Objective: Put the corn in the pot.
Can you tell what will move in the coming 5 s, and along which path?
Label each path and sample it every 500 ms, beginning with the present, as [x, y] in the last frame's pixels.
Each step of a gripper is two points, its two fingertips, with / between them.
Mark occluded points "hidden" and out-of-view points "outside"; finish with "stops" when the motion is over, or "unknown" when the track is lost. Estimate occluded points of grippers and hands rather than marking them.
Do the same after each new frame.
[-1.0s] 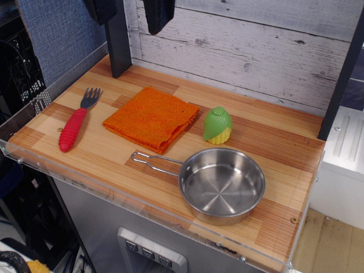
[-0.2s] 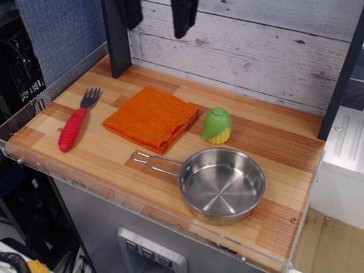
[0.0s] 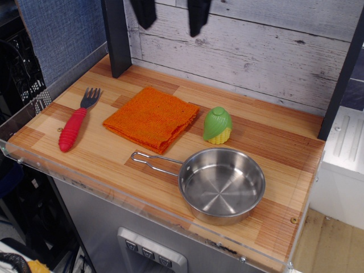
green and yellow toy corn: [218, 126] [218, 126] [218, 126] [218, 126] [220, 126] [218, 120] [209, 86] [203, 139] [206, 167] [213, 176] [221, 185]
black robot gripper: [147, 28]/[195, 36] [167, 69]/[211, 78] [188, 109]/[228, 121] [195, 120]/[233, 133] [201, 129]/[238, 142] [202, 124]/[233, 133] [191, 92]/[226, 97] [183, 142]/[221, 155] [187, 168]/[224, 184] [195, 172]/[234, 189] [202, 176]/[245, 193]

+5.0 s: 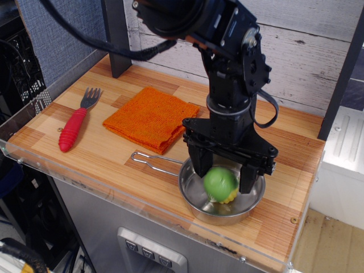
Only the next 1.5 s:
black robot gripper: [202, 176]/[245, 193] [199, 136]/[245, 151] [198, 72]/[246, 82] [191, 68]/[239, 79]

